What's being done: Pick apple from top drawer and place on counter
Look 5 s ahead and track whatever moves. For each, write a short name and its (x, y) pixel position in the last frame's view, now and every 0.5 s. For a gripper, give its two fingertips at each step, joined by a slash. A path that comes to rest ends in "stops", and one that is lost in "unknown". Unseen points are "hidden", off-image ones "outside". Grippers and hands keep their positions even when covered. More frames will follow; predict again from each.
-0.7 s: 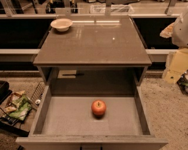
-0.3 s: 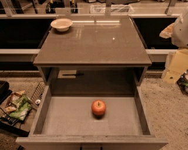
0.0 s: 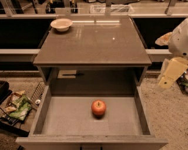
red apple: (99, 108) (99, 108) (99, 108) (99, 108) (99, 108) (99, 108) (99, 106) (100, 103) (109, 89) (119, 71) (110, 54)
robot gripper: (159, 88)/(156, 42) (141, 103)/(141, 62) (124, 109)/(127, 73) (110, 112)/(115, 80) (101, 116)/(109, 84) (96, 118)/(103, 89) (94, 115)/(98, 94) (94, 110)/(97, 95) (104, 96)/(106, 80) (113, 77)/(115, 63) (104, 58)/(106, 46)

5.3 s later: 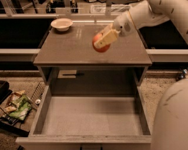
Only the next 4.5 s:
red apple: (101, 43) (94, 25) (84, 30) (75, 41) (72, 46) (70, 49) stops
robot gripper: (95, 45)/(97, 35) (87, 28)/(89, 18) (77, 34)/(79, 24) (68, 45)/(71, 34) (66, 51)/(68, 40) (64, 55)/(66, 44) (63, 55)/(66, 44) (63, 56)/(67, 41) (61, 57)/(67, 35) (58, 47)/(65, 22)

